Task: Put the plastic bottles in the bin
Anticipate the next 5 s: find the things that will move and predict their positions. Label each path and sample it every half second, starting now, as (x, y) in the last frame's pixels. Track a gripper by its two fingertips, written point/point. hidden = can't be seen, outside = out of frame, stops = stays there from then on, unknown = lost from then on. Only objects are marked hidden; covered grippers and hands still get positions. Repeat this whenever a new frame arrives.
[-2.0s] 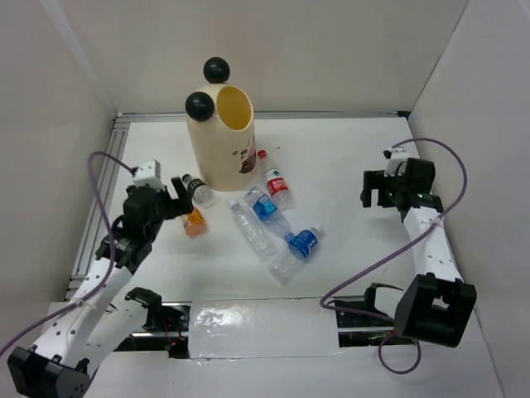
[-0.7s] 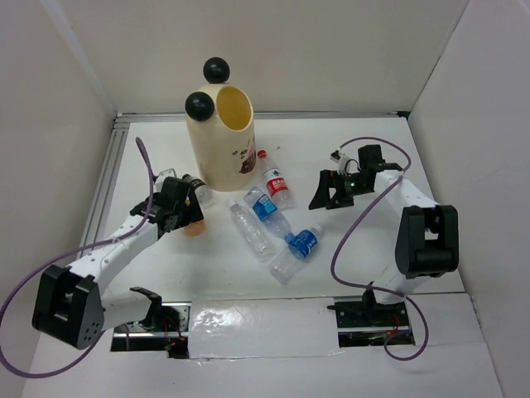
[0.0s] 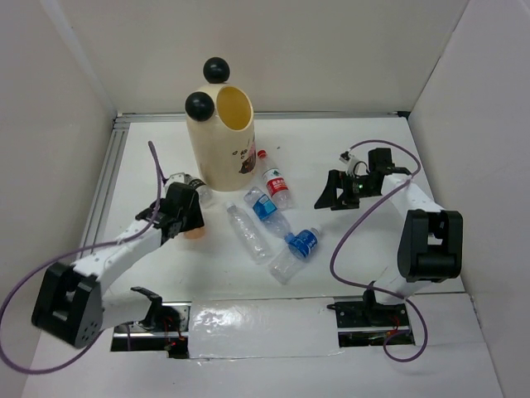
small orange bottle: (192, 221) (230, 176) hidden (239, 94) hidden hidden hidden hidden hidden hidden hidden
red-label bottle with red cap: (275, 181) (275, 181) (275, 181) (275, 181) (275, 181) (275, 181) (276, 180) (294, 169) (272, 93) (242, 72) (233, 66)
robot's left gripper: (181, 223)/(199, 219) (234, 146)/(254, 151) (243, 100)/(263, 107) (233, 101)/(252, 108) (225, 102)/(253, 113) (217, 120)/(253, 128) (162, 225)/(190, 213) (172, 238)/(187, 214) (179, 220)/(189, 195) (182, 222)/(191, 198) (178, 226)/(187, 202)
robot's right gripper: (315, 206)/(330, 208) (314, 215)/(316, 214) (318, 214)/(320, 213) (325, 212)/(327, 211) (321, 216)/(330, 210) (286, 179)/(300, 170) (259, 179)/(276, 172) (284, 163)/(292, 161) (257, 95)/(262, 82) (228, 73)/(233, 61) (218, 68)/(223, 57)

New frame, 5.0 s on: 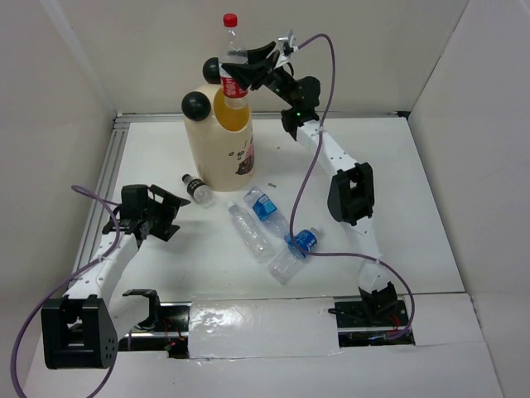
red-label bottle with red cap: (234, 64) (231, 101) (227, 144) (223, 146) (223, 146) (223, 146) hidden hidden hidden (223, 146) (223, 146)
small black-label bottle: (198, 191) (198, 191) (199, 190) (200, 191) (194, 194) (208, 175) hidden (238, 86) hidden hidden hidden
robot's left gripper: (178, 226)/(187, 202) (178, 226)/(188, 202) (183, 209)/(192, 185) (186, 206)/(197, 183) (195, 195)/(200, 187) (205, 191)/(215, 186) (250, 101)/(264, 105) (231, 92)/(244, 97) (220, 93)/(246, 105) (270, 112)/(276, 115) (188, 226)/(211, 220)
robot's right gripper: (221, 65)/(226, 54) (212, 91)/(221, 72) (225, 91)/(235, 71) (296, 101)/(309, 83) (304, 147)/(313, 130) (312, 176)/(320, 161) (317, 188)/(320, 183) (323, 194)/(326, 188) (323, 198)/(330, 185) (317, 200)/(321, 191) (265, 190)/(278, 177)

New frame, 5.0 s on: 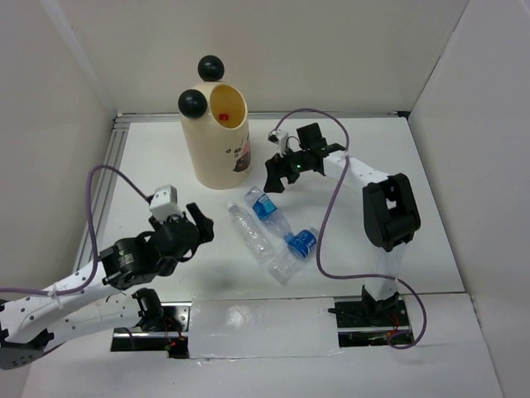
blue-label bottle with blue cap: (269, 213) (269, 216) (271, 191) (270, 104) (237, 65) (228, 119) (227, 120) (233, 116) (233, 116) hidden hidden
clear unlabelled bottle: (251, 232) (250, 233) (249, 234) (251, 233) (256, 227) (262, 224) (268, 222) (268, 225) (272, 224) (260, 87) (246, 76)
blue-label bottle with white cap: (296, 255) (296, 255) (297, 256) (295, 255) (290, 250) (297, 252) (300, 252) (304, 250) (306, 247) stops
robot's left gripper: (188, 227)/(211, 220) (183, 257)/(203, 244) (206, 255)/(227, 239) (218, 238)/(234, 219) (221, 238)/(236, 219) (228, 232)/(244, 212) (247, 208)/(267, 193) (260, 213)/(276, 209) (269, 206)/(288, 208) (259, 83)/(280, 85) (237, 64)/(257, 67)
robot's right gripper: (265, 190)/(278, 177) (254, 205)/(266, 192) (264, 199)/(267, 194) (266, 98)/(270, 85) (229, 46)/(237, 39) (223, 86)/(240, 76) (283, 57)/(307, 41) (314, 144)/(333, 136) (323, 165)/(336, 158) (330, 187)/(330, 187) (333, 194)/(333, 194)

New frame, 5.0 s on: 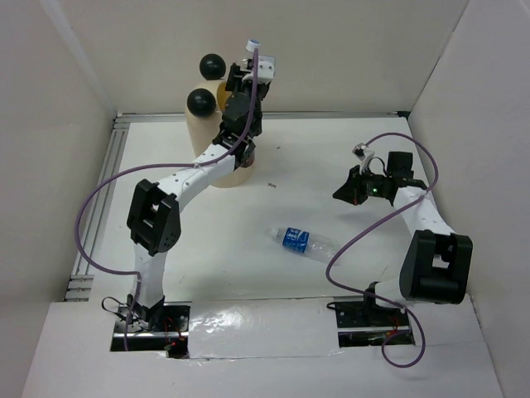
clear unlabelled bottle: (246, 76) (235, 116) (231, 121) (229, 121) (229, 121) (229, 121) (229, 121) (229, 121) (229, 121) (228, 126) (228, 129)
blue-label bottle with white cap: (306, 244) (307, 241) (307, 241) (307, 241) (309, 241) (302, 212) (309, 99) (275, 57) (234, 67) (232, 81) (231, 96)
robot's left gripper: (235, 64)/(256, 67) (228, 97)/(252, 107) (252, 59)/(287, 70) (184, 186)/(215, 187) (169, 239)/(195, 231) (174, 242)/(199, 233) (183, 239)/(208, 231) (185, 240)/(211, 233) (187, 242)/(213, 235) stops
robot's right gripper: (333, 195)/(334, 195) (332, 198)/(336, 196) (327, 218)/(335, 202) (294, 237)/(297, 212) (287, 251)/(287, 228) (289, 238)/(288, 226) (289, 93)/(296, 80) (265, 37)/(272, 34) (231, 43)/(236, 43) (230, 59)/(235, 61) (225, 77)/(232, 79)

